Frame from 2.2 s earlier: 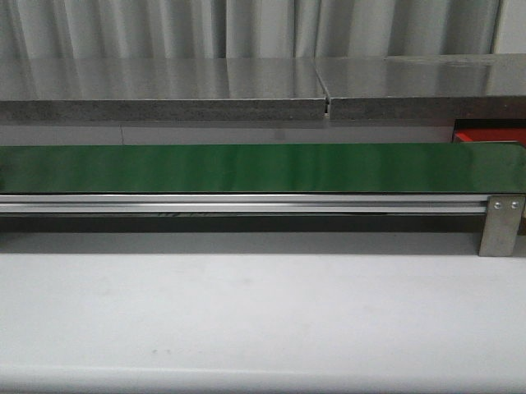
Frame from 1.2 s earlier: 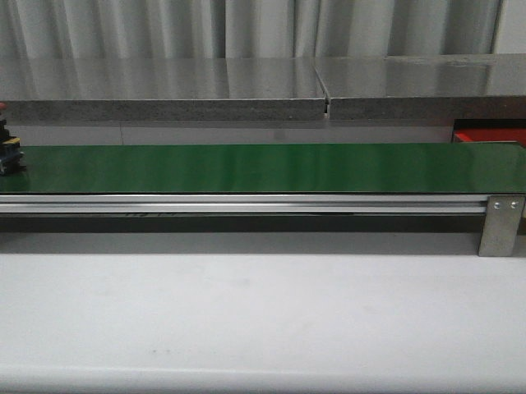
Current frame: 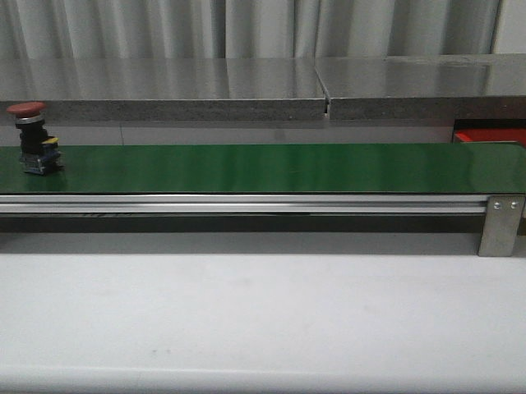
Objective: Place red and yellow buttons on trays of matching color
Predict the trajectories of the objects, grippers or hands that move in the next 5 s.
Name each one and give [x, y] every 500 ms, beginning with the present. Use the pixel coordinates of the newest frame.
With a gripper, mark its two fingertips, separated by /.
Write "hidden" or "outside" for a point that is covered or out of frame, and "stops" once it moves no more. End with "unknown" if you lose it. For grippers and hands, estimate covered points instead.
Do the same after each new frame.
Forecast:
red push button: [35, 140] [51, 140] [67, 139] [84, 139] [100, 139] [115, 139] [132, 139] [148, 139] [163, 139] [178, 139] [194, 139]

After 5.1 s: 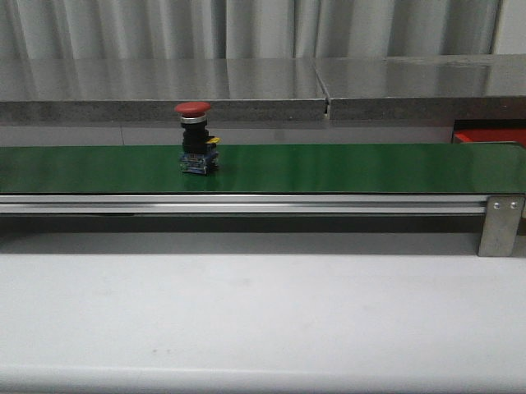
red push button: [197, 139] [213, 139] [227, 138] [243, 138] [259, 138] [275, 138] [290, 138] [305, 137] [341, 102] [381, 51] hidden
yellow push button: hidden [2, 154] [6, 148] [13, 141] [26, 140] [40, 140] [55, 140] [71, 140] [86, 140] [102, 140] [118, 140]
robot's right gripper: outside outside outside [427, 46]/[452, 37] [335, 91]/[347, 78] [296, 125]/[306, 111] [288, 132]/[298, 119] [286, 127]/[296, 115] [296, 115]/[304, 107] outside outside

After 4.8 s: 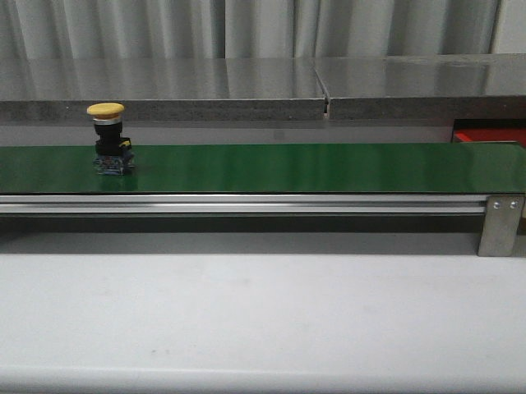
red push button: hidden hidden [521, 106] [516, 126] [514, 131] [509, 133] stops
yellow push button: [111, 140] [127, 140] [145, 140] [161, 140] [175, 140] [188, 140] [203, 140] [218, 140] [232, 139] [248, 139] [266, 139]
robot's right gripper: outside outside [514, 70]/outside [507, 103]/outside [506, 105]/outside [501, 103]/outside [490, 17]/[519, 13] [467, 19]/[476, 19] [368, 65]/[369, 58] [302, 109]/[305, 96] [302, 118]/[306, 103]

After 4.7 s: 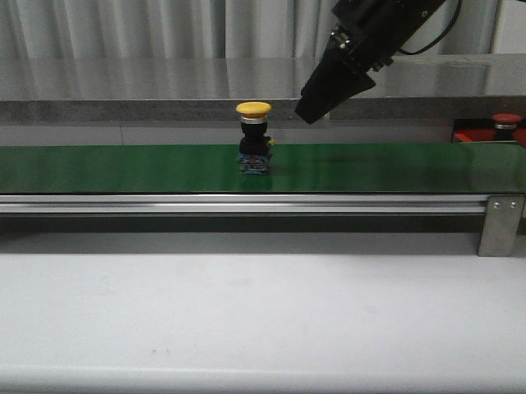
yellow push button: [255, 139] [273, 139] [288, 139] [305, 138] [353, 98] hidden hidden hidden hidden hidden hidden
robot's right gripper: [302, 111]/[306, 98] [302, 119]/[305, 104] [297, 122]/[300, 107] [294, 131]/[298, 119] [328, 111]/[331, 103] outside outside outside outside outside outside

